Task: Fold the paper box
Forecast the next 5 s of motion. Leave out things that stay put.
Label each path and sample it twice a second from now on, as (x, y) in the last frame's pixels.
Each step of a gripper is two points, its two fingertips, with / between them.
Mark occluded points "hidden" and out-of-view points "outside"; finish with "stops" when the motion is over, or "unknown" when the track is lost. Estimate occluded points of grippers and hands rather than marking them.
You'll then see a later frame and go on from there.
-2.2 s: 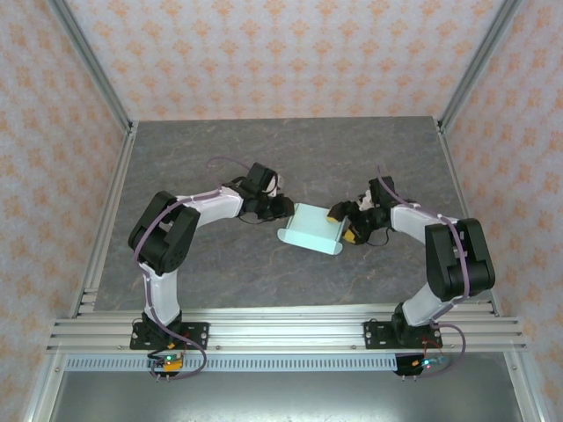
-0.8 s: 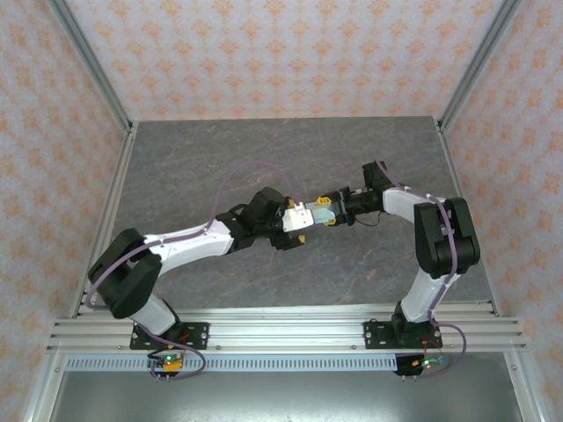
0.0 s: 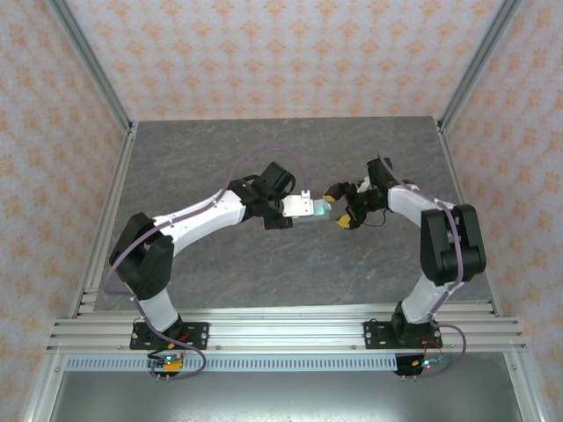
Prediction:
light blue paper box: (304, 211) (289, 226) (290, 224) (290, 223) (291, 221) (292, 220) (293, 218) (294, 217) (293, 216) (286, 211) (284, 209)
robot's left gripper: (289, 208)/(290, 220) (278, 220)/(279, 232) (279, 219)/(280, 230) (280, 218)/(282, 229) (280, 216)/(283, 227) (281, 215)/(284, 226) (285, 211)/(288, 223) (285, 210)/(288, 222) (285, 209)/(289, 221) (279, 196)/(290, 213) (249, 188)/(267, 198)
robot's right gripper: (324, 200)/(336, 220) (321, 217)/(333, 213) (319, 217)/(329, 209) (317, 210)/(319, 208) (316, 203)/(317, 203) (316, 201)/(318, 200) (320, 198)/(320, 197) (319, 201)/(323, 201) (319, 202)/(320, 202) (313, 201)/(314, 201) (311, 198)/(312, 198)

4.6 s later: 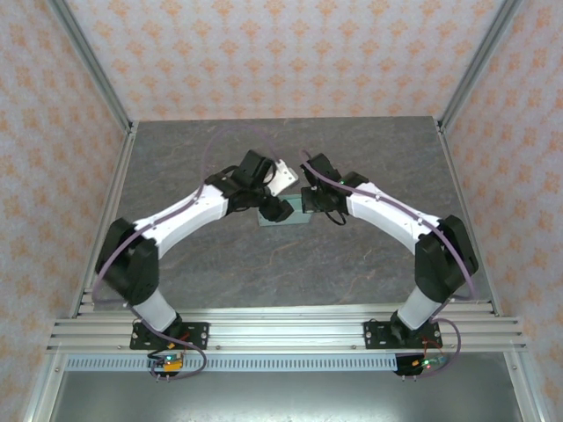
robot's left gripper: (276, 192)/(289, 209) (246, 192)/(261, 198) (252, 201)/(260, 204) (250, 190)/(261, 198) (257, 192)/(265, 198) (259, 198)/(263, 201) (263, 199)/(265, 199) (262, 201)/(269, 202) (260, 200)/(266, 200) stops

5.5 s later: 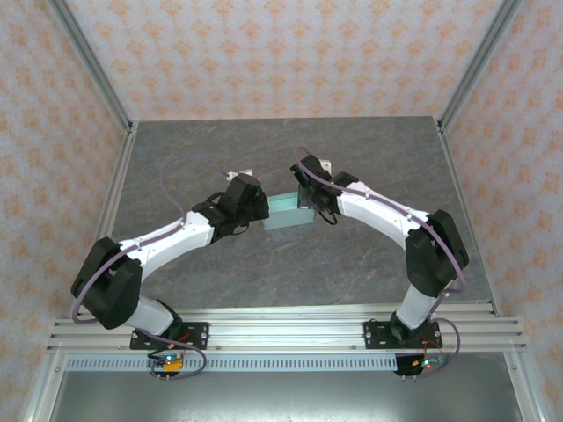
robot's left gripper: (262, 204)/(264, 204) (261, 203)/(263, 203) (262, 203)/(264, 203) (261, 201)/(263, 201) (264, 199)/(266, 199) (263, 202)/(272, 202) (252, 183)/(279, 185) (252, 200)/(275, 201) stops
robot's right gripper: (313, 197)/(313, 197) (313, 199)/(314, 199) (314, 205)/(319, 205) (317, 202)/(337, 212) (306, 179)/(314, 206) (303, 187)/(306, 201) (303, 188)/(306, 202) (304, 191)/(308, 206) (305, 182)/(310, 200) (322, 187)/(326, 208) (312, 187)/(317, 209)

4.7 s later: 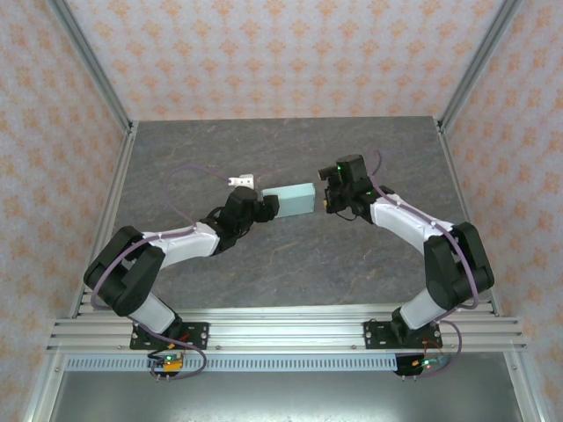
light blue paper box: (289, 200) (289, 199) (290, 197) (291, 196) (291, 195) (291, 194) (291, 194) (291, 195) (290, 195) (287, 210) (290, 222)
robot's left gripper: (250, 200)/(272, 199) (252, 198)/(274, 197) (255, 197)/(277, 194) (250, 196)/(274, 192) (249, 198)/(271, 193) (243, 200)/(267, 194) (242, 197)/(265, 190) (242, 199)/(265, 193) (243, 198)/(265, 193) (236, 200)/(260, 195) (207, 191)/(236, 183)
robot's right gripper: (321, 177)/(326, 198) (313, 187)/(318, 209) (296, 183)/(303, 205) (295, 187)/(301, 209) (293, 186)/(300, 208) (293, 186)/(301, 208) (293, 186)/(301, 208) (293, 185)/(303, 210) (287, 176)/(295, 199) (296, 197)/(300, 219) (309, 206)/(314, 234)

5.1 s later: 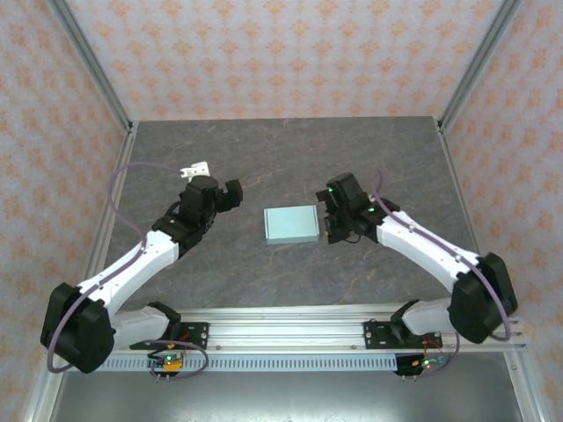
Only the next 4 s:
robot's left gripper: (201, 190)/(232, 183) (167, 175)/(206, 175) (162, 203)/(196, 204) (171, 199)/(203, 199) (172, 197)/(202, 195) stops
robot's right gripper: (320, 200)/(327, 229) (376, 155)/(407, 174) (398, 203)/(430, 215) (401, 192)/(430, 206) (388, 194)/(416, 204) (386, 192)/(415, 202) stops

